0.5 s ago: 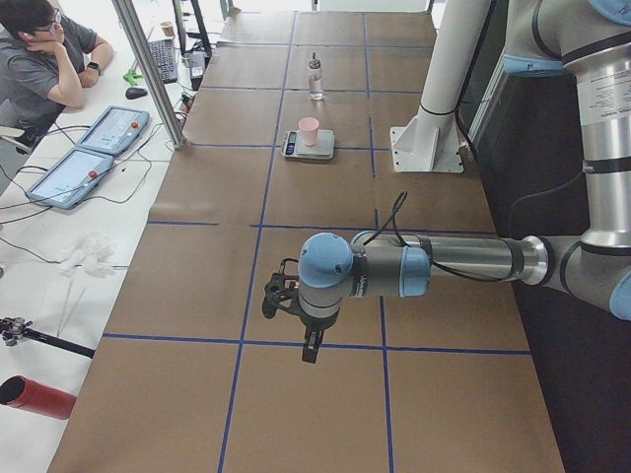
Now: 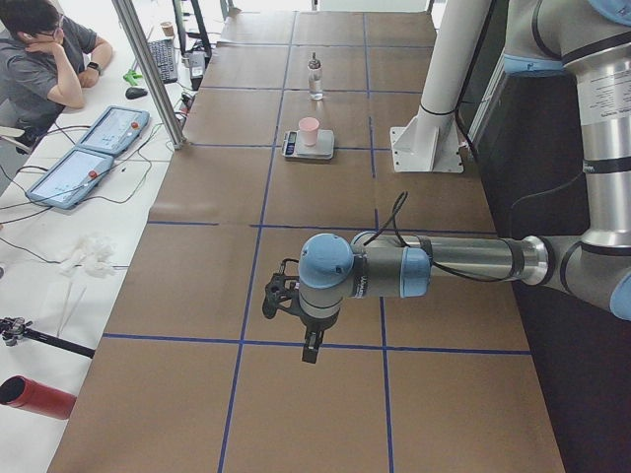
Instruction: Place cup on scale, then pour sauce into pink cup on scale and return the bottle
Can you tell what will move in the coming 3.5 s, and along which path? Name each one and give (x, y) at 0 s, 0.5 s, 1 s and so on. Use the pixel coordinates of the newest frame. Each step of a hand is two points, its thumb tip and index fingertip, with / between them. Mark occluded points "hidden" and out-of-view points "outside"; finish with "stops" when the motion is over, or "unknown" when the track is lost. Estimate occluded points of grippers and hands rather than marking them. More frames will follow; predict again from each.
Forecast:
human hand on the left: (47, 35)/(58, 27) (47, 36)/(58, 28) (47, 37)/(58, 29) (47, 37)/(58, 30) (47, 37)/(58, 30) (48, 41)/(51, 34) (61, 51)/(58, 46) (110, 70)/(115, 67)

